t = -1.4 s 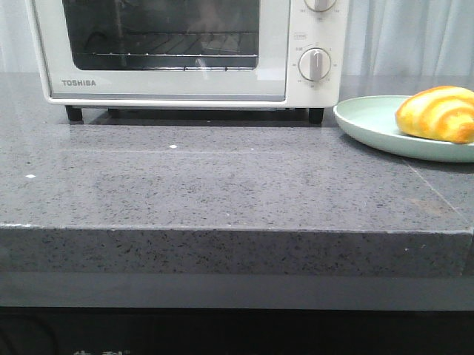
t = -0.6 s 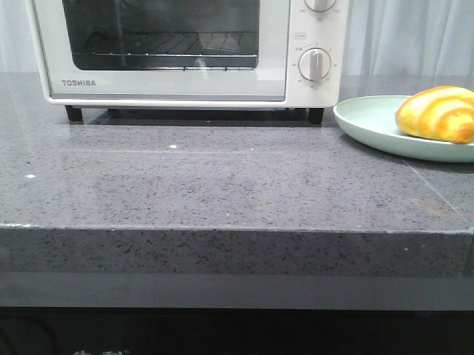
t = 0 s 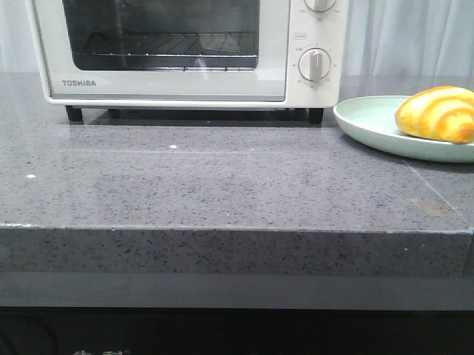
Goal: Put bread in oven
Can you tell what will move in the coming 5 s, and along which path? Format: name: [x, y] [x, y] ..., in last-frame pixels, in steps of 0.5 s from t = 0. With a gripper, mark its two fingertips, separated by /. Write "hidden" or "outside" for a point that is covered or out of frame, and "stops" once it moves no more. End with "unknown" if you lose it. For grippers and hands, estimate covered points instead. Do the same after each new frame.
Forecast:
oven door with glass window: [163, 43] [163, 43] [163, 43] [163, 43] [163, 43] [162, 43] [159, 66] [154, 93] [149, 121] [148, 127] [148, 127]
robot's left gripper: outside outside outside outside outside outside outside [109, 98]/[109, 98] outside outside outside
robot's right gripper: outside outside outside outside outside outside outside outside outside outside [458, 57]/outside

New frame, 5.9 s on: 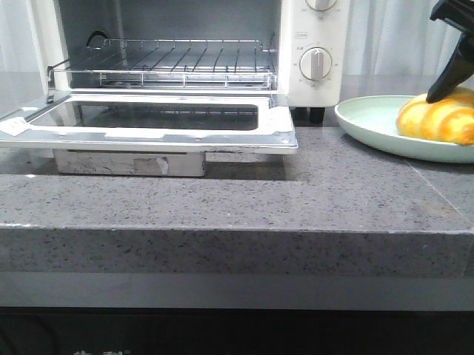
golden croissant bread: [441, 116] [331, 83] [222, 49] [136, 24] [150, 32] [165, 41] [176, 48] stops
robot's right gripper: [439, 97]/outside [453, 29]/outside [285, 2]/[325, 45] outside/[184, 8] [173, 2]/[202, 28] [169, 8]/[211, 44] outside outside outside outside outside

